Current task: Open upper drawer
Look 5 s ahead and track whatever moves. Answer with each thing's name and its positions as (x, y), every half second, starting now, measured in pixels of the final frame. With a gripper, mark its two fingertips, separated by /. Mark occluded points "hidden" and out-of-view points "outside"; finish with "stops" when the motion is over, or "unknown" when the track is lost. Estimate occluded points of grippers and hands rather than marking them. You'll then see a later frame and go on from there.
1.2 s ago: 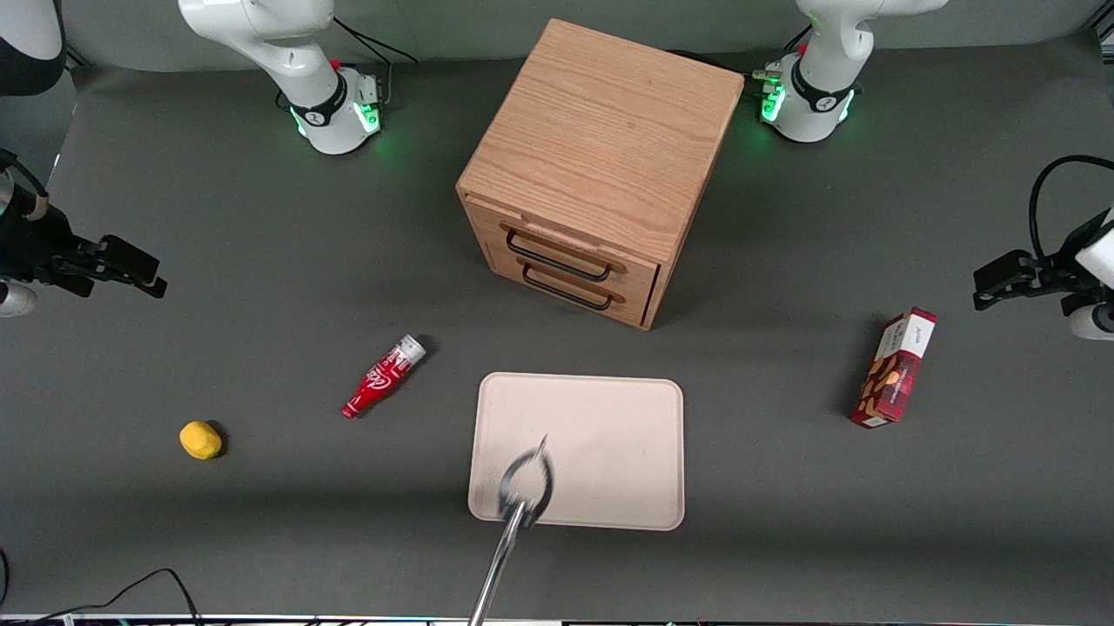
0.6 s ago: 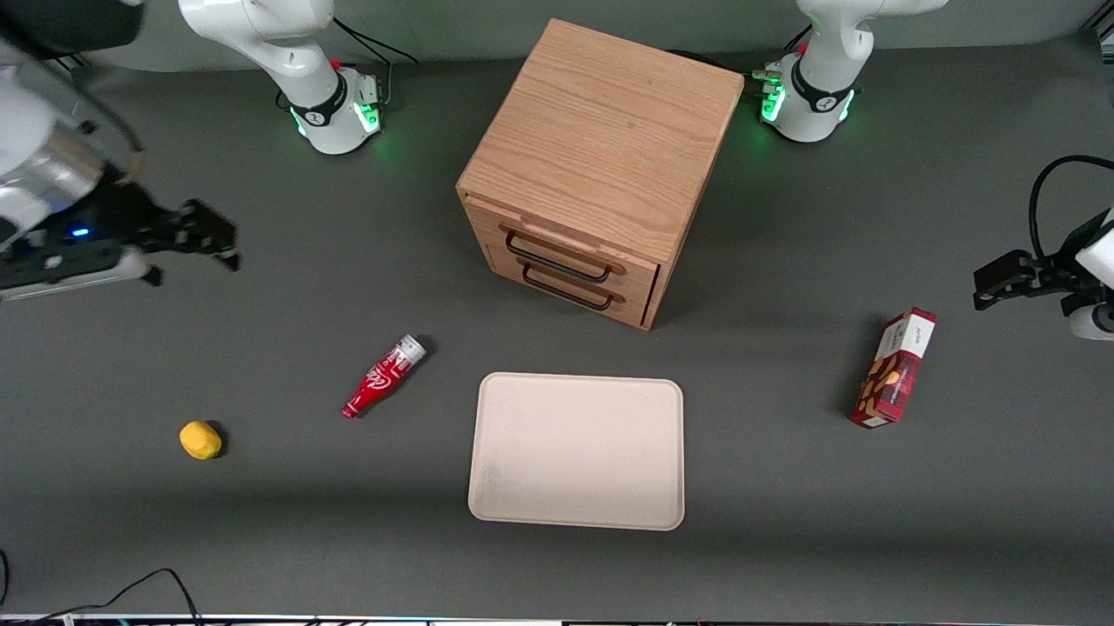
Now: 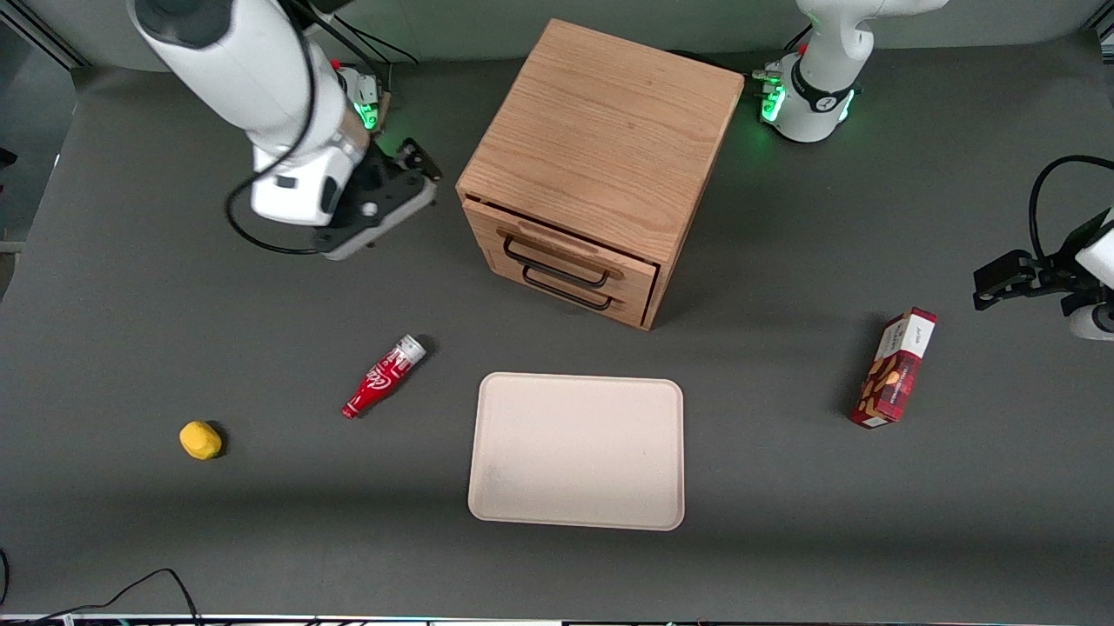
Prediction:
upper wooden drawer with black handle: (585, 191) (585, 191) (585, 191) (585, 191) (585, 191) (578, 206) (558, 249) (538, 294) (529, 312) stops
gripper: (370, 240)/(428, 202) (457, 282)/(500, 234) (503, 310)/(540, 261) (518, 299)/(551, 252) (522, 303)/(554, 256) (515, 323)/(545, 275) (489, 372)/(519, 323) (454, 425)/(487, 373) (440, 451)/(474, 399) (443, 441)/(489, 393) (328, 329)/(396, 297)

